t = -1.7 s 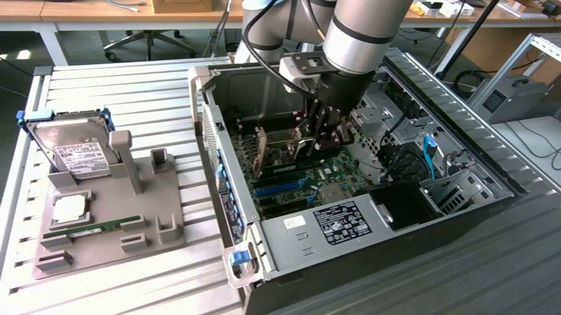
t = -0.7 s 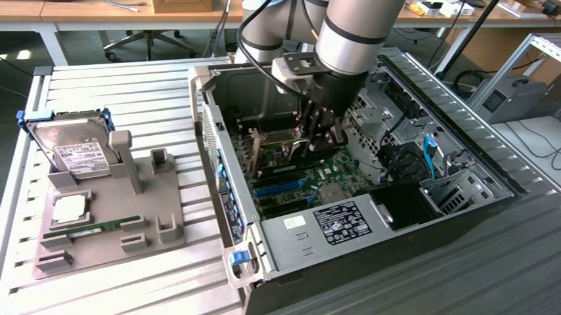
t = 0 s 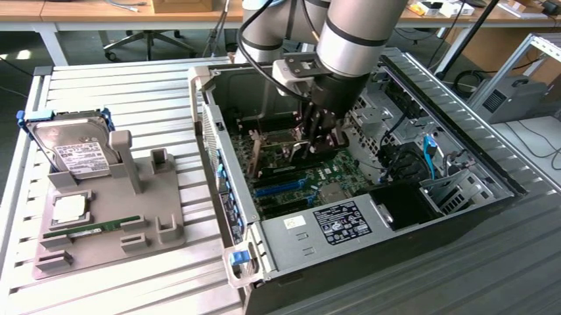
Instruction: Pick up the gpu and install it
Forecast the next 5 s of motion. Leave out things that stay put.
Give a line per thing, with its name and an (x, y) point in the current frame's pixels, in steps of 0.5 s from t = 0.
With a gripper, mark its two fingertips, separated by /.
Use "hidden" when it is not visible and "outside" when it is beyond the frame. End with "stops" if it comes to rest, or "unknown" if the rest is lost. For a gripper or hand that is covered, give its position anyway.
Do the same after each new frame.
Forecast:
graphics card: (297, 151) (294, 156) (292, 159) (290, 161) (289, 162) (287, 163) (285, 164) stops
gripper: (306, 144)/(310, 152) (305, 148)/(308, 156) (301, 151)/(305, 159) (300, 151)/(303, 159) (300, 154)/(304, 162) (298, 154)/(301, 163) (296, 155)/(300, 163) stops

